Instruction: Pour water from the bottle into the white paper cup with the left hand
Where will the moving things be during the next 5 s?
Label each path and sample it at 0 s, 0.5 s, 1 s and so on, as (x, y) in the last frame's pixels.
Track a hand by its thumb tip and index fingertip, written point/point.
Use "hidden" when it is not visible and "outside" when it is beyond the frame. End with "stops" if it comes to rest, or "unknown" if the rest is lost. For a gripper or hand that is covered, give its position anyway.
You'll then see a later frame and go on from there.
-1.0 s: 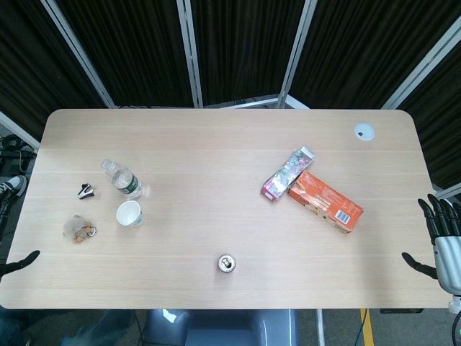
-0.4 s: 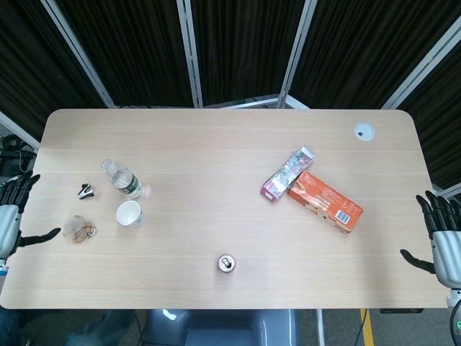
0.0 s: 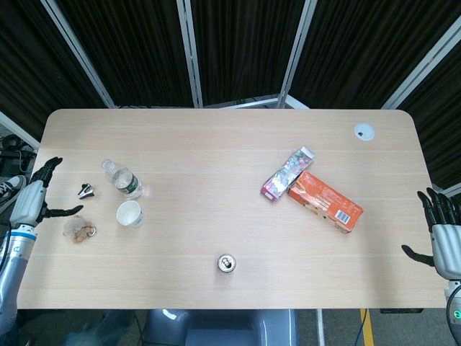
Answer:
clear plastic water bottle: (123, 180) (123, 180) (123, 180) (125, 179) (127, 176) (121, 169) (97, 174) (80, 197) (84, 199) (85, 197) (84, 194)
left robot hand: (83, 206)/(62, 159) (116, 194)/(99, 152) (130, 192)/(117, 152) (138, 185)/(126, 148) (143, 182)/(136, 155) (131, 178)/(135, 167) (107, 185)/(112, 170) (86, 210)/(92, 186) (91, 213)/(97, 188) (88, 210)/(97, 185) (87, 208)/(99, 183)
right robot hand: (402, 246)/(418, 192) (402, 245)/(416, 192) (407, 245)/(422, 192) (409, 244)/(426, 192) (410, 243)/(426, 192) (409, 244)/(424, 192) (407, 244)/(422, 192) (406, 247)/(422, 192) (410, 247)/(428, 193) stops

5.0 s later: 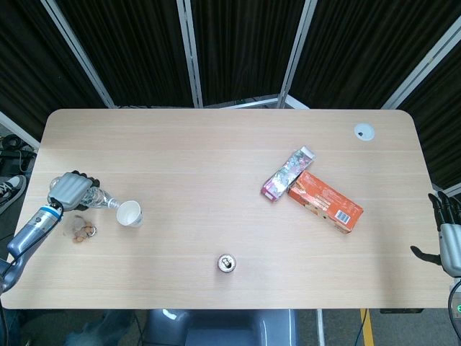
clear plastic water bottle: (84, 194) (82, 191) (82, 190) (81, 190) (84, 192) (89, 180) (99, 166) (107, 172) (114, 180) (113, 184) (106, 185)
left robot hand: (87, 208)/(99, 183) (85, 206)/(99, 181) (85, 204)/(99, 180) (85, 205)/(99, 180) (88, 206)/(100, 181) (97, 192)/(99, 169) (113, 171)/(115, 160) (119, 180)/(121, 169) (130, 185)/(123, 169) (119, 188)/(106, 149) (89, 194)/(71, 147)
right robot hand: (411, 247)/(429, 194) (411, 247)/(429, 193) (411, 247)/(429, 193) (411, 247)/(429, 194) (411, 247)/(429, 194) (410, 247)/(426, 195) (407, 247)/(422, 195) stops

